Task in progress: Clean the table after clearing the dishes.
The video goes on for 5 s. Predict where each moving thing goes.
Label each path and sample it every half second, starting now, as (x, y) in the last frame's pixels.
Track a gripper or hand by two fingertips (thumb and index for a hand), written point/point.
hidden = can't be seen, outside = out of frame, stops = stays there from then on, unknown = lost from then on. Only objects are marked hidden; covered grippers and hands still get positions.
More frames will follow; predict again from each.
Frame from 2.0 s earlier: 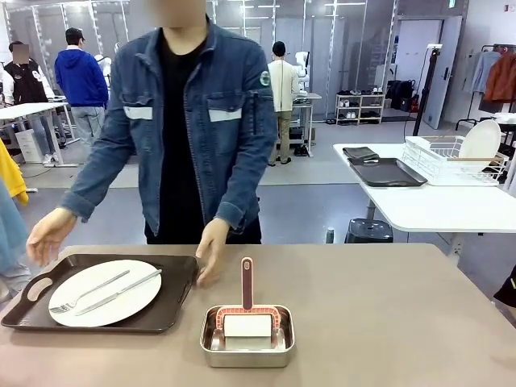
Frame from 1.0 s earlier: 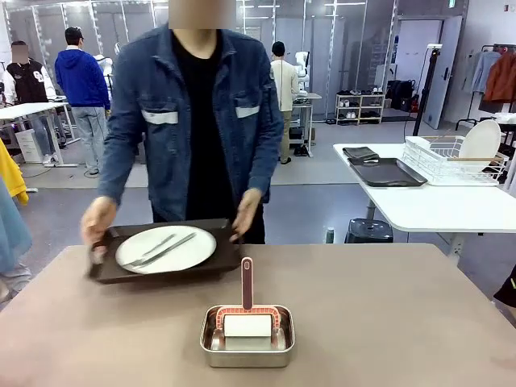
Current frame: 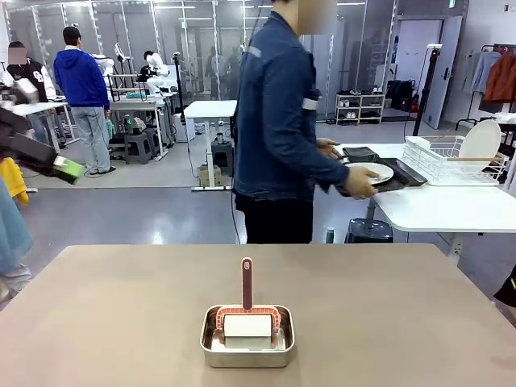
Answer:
dark brown serving tray: (371, 175) (382, 172) (386, 171) stops
white plate: (365, 173) (377, 169) (382, 169) (386, 169) stops
metal fork: (363, 173) hidden hidden (384, 172) (384, 172) (384, 172) (383, 165) (389, 136) (392, 119) (389, 119) (385, 119)
metal table knife: (367, 172) hidden hidden (385, 169) stops
dark gray dish cloth: (360, 153) hidden hidden hidden (360, 153) hidden hidden (390, 128) (389, 127) (388, 126) (386, 124)
human hand on the left: (379, 175)/(375, 192) (395, 170)/(395, 183) (399, 172)/(397, 183) (393, 173)/(395, 184) (390, 171)/(389, 179) (388, 171)/(385, 176) (394, 162)/(391, 168) (395, 133)/(394, 140) (390, 118)/(390, 125) (385, 118)/(384, 125) (380, 118)/(377, 125)
human hand on the right: (337, 143)/(339, 156) outside outside outside (368, 144)/(370, 150) outside outside outside outside outside (382, 119)/(389, 123)
robot's left gripper: (76, 172)/(74, 179) (168, 193)/(167, 184) (230, 227)/(228, 208) (250, 253)/(253, 229) (253, 254)/(255, 229) (247, 262)/(251, 238) (242, 275)/(245, 253) (251, 281)/(252, 260) (249, 285)/(251, 264) (250, 287)/(251, 272) (247, 287)/(248, 281)

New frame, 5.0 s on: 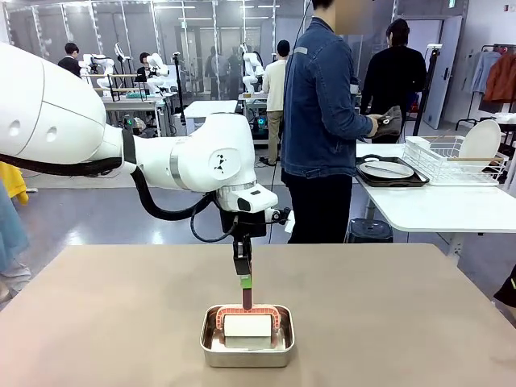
metal fork: (385, 119) (398, 127) (411, 135) (419, 144) (418, 151) stops
metal table knife: (385, 169) (385, 169) (385, 169) (385, 169) (385, 169) (385, 169) (381, 160) (393, 118) (385, 119) (381, 119) hidden
pink lint roller: (248, 307) (230, 280) (212, 253) (197, 244) (191, 258) (189, 265) (183, 270) (169, 283) (135, 282) (92, 281) (61, 278)
dark gray dish cloth: (386, 124) hidden hidden hidden (375, 143) (374, 140) hidden (389, 127) (387, 123) (382, 120) (371, 130)
human hand on the left: (380, 118)/(377, 125) (396, 124)/(396, 131) (412, 130)/(415, 136) (417, 139)/(418, 147) (404, 153)/(401, 161) (392, 162)/(389, 169) (393, 153)/(389, 161) (389, 120)/(390, 127) (383, 121)/(384, 128) (377, 122)/(377, 129) (372, 129)/(374, 135)
robot's left gripper: (247, 287)/(248, 281) (246, 287)/(247, 281) (228, 236)/(226, 234) (174, 223)/(170, 225) (175, 236)/(171, 238) (176, 244)/(171, 246) (167, 255)/(163, 259) (151, 270)/(147, 275) (117, 272)/(113, 277) (72, 270)/(69, 275) (41, 267)/(37, 272)

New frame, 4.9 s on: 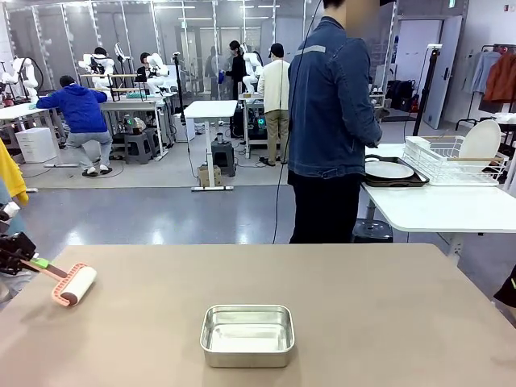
white plate: (387, 170) (387, 170) (387, 170) (387, 170) (387, 170) (387, 170) (383, 165) (384, 153) (385, 145) (393, 145) (401, 134)
metal table knife: hidden hidden (412, 111) (421, 124) (420, 143) (420, 147) stops
pink lint roller: (64, 280) (50, 271) (36, 254) (38, 255) (39, 256) (86, 234) (144, 249) (179, 278) (185, 279) (227, 291) (251, 300)
dark gray dish cloth: (371, 129) (369, 135) (375, 129) (365, 135) (363, 139) (366, 151) (372, 152) (380, 135) (390, 139) (379, 148) (382, 146)
human hand on the left: (372, 130)/(373, 135) (375, 126)/(377, 132) (409, 117)/(411, 123) (421, 117)/(424, 122) (422, 131)/(423, 139) (408, 156)/(409, 164) (399, 164)/(400, 174) (397, 150)/(396, 159) (382, 137)/(381, 148) (391, 139)/(389, 150) (404, 131)/(400, 141)
robot's left gripper: (46, 268)/(42, 272) (30, 258)/(25, 262) (12, 241)/(8, 245) (18, 243)/(13, 248) (17, 243)/(12, 247) (58, 209)/(55, 209) (138, 224)/(139, 218) (173, 255)/(176, 248) (177, 255)/(180, 247) (222, 269)/(224, 262) (249, 278)/(250, 272)

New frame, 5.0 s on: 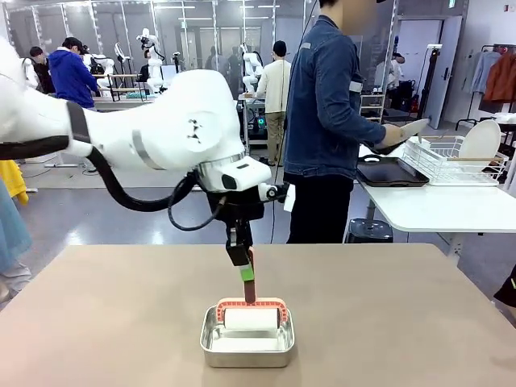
white plate: (401, 134) (424, 137) (447, 140) (469, 143) (471, 146) stops
dark gray dish cloth: (382, 146) (376, 150) (369, 154) (363, 158) (361, 157) (367, 153) stops
human hand on the left: (404, 131)/(400, 141) (431, 131)/(429, 142) (459, 131)/(458, 142) (486, 131)/(487, 143) (412, 164)/(406, 174) (323, 194)/(328, 202) (327, 199)/(335, 203) (331, 200)/(339, 202) (314, 202)/(320, 206) (250, 211)/(250, 217) (204, 214)/(201, 221)
human hand on the right: outside outside outside outside outside (355, 152)/(362, 151) (350, 154)/(355, 154) outside outside (310, 201)/(308, 209) (291, 211)/(292, 219)
robot's left gripper: (249, 278)/(250, 272) (250, 285)/(251, 279) (249, 292)/(250, 282) (250, 288)/(251, 273) (246, 281)/(249, 262) (246, 283)/(249, 264) (246, 282)/(249, 263) (209, 225)/(210, 215) (117, 172)/(126, 180) (2, 189)/(25, 208) (7, 208)/(26, 229)

